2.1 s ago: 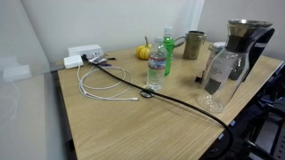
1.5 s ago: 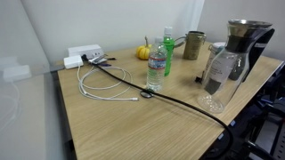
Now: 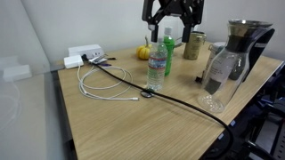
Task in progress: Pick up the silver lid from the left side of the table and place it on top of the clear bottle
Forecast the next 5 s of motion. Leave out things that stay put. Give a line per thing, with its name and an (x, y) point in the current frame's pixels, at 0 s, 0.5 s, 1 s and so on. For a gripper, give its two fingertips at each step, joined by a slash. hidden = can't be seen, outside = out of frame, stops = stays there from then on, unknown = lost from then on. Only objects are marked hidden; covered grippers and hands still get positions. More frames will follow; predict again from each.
clear plastic water bottle: (156, 65) (156, 65) (156, 65) (157, 65) (158, 64) (158, 64) (158, 64) (157, 62) (155, 60) (153, 58) (151, 56)
gripper: (183, 42)/(155, 41) (174, 61)/(147, 61) (164, 71)/(138, 72) (162, 71)/(138, 73) (167, 73)/(144, 77) (169, 72)/(146, 77) (169, 70)/(148, 76) (169, 68)/(150, 74) (163, 69)/(155, 72) (158, 72)/(158, 72) (154, 73)/(154, 73)

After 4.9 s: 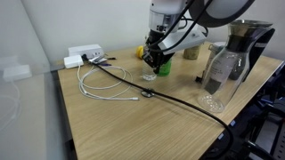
gripper: (156, 72)/(155, 72) (153, 75)/(148, 76) (157, 71)/(142, 76) (168, 75)/(149, 82) (166, 77)/(144, 82) (165, 80)/(142, 82) (167, 81)/(144, 84) (168, 83)/(146, 87) (170, 84)/(148, 88) (171, 80)/(150, 85) (174, 78)/(154, 83)

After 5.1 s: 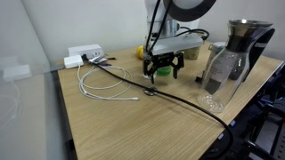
gripper: (174, 78)/(153, 82) (173, 78)/(152, 83) (174, 81)/(153, 86) (173, 78)/(152, 83) (172, 78)/(150, 84) (171, 80)/(151, 86) (171, 83)/(151, 89) (170, 83)/(151, 89) (170, 82)/(151, 89) (169, 81)/(151, 87) (163, 82)/(153, 86)

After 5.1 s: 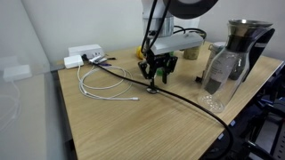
round silver lid: (153, 89) (154, 89) (155, 88) (154, 85) (151, 76) (144, 52) (146, 20) (150, 2) hidden hidden (251, 5)
gripper: (163, 82)/(153, 86) (160, 83)/(154, 85) (156, 84)/(155, 84) (156, 84)/(155, 84) (152, 72)/(151, 73) (146, 48)/(145, 48) (144, 10)/(143, 10) outside outside outside outside

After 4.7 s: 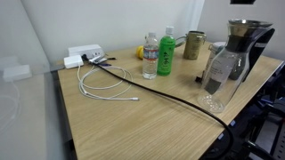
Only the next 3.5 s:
round silver lid: (243, 0) (258, 9) (243, 21) (236, 25) (239, 28) stops
gripper: outside outside (244, 18)/(242, 18) (237, 21)/(235, 21) (244, 23)/(237, 22) (254, 20)/(228, 18) (256, 3)/outside (256, 1)/outside

